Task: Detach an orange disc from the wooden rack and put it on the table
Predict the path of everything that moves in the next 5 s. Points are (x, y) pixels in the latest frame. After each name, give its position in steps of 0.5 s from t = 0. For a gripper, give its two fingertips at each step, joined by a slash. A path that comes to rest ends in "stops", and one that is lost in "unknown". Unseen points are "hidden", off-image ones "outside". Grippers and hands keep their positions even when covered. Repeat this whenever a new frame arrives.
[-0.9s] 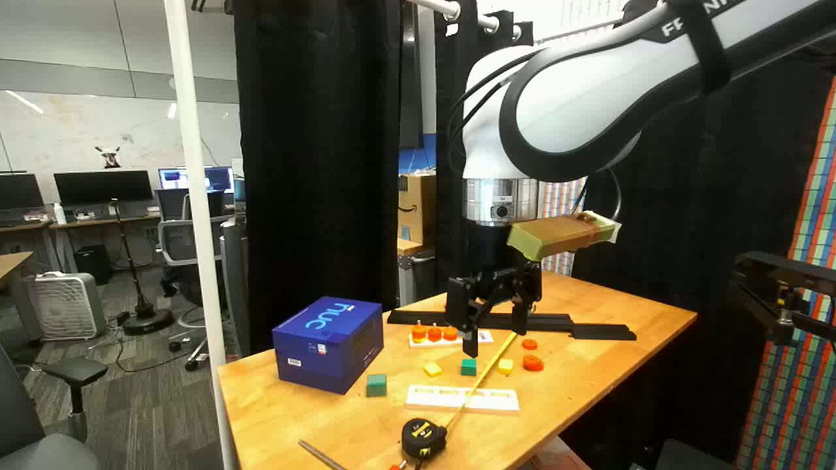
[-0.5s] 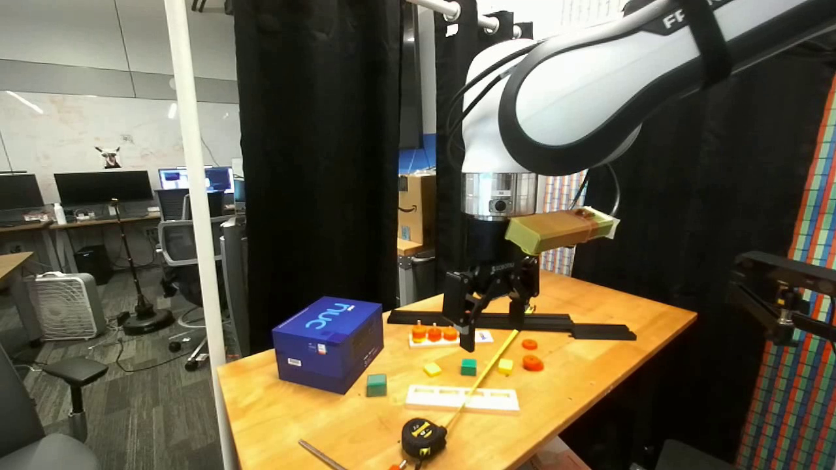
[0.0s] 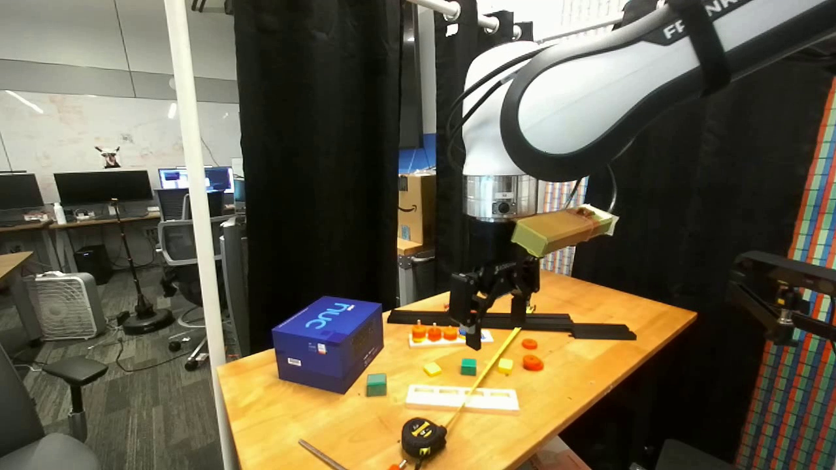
gripper: (516, 321)/(475, 344) (495, 282)/(474, 312) (460, 279)/(458, 308) (444, 297)/(456, 321) (432, 314)/(444, 333) (426, 318)/(436, 336) (422, 315)/(431, 331) (419, 315)/(427, 330) stops

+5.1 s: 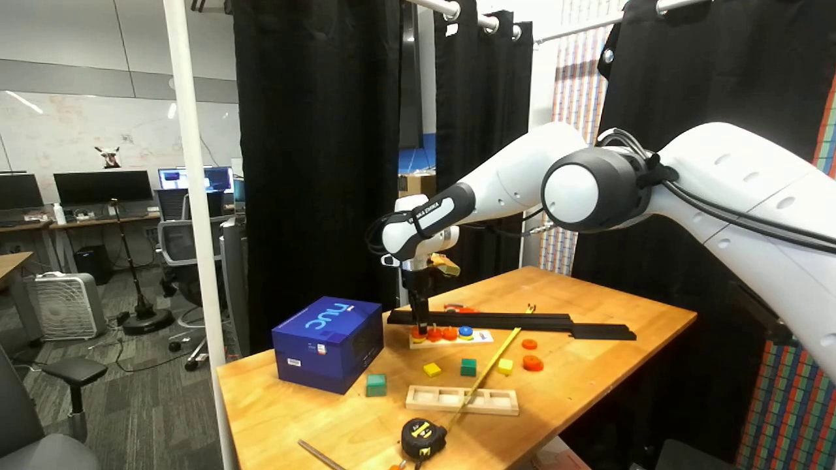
orange disc: (418, 330) (417, 326) (417, 323) (415, 309) (432, 298) (463, 314) (478, 333) (490, 350) stops
gripper: (417, 320)/(424, 333) (418, 325)/(421, 331) (417, 322)/(421, 329) (415, 308)/(417, 315) (431, 294)/(433, 301) (465, 311)/(464, 317) (486, 339)/(485, 345) (495, 350)/(493, 357) (497, 347)/(494, 359) (503, 330)/(498, 344) (527, 293)/(511, 304)

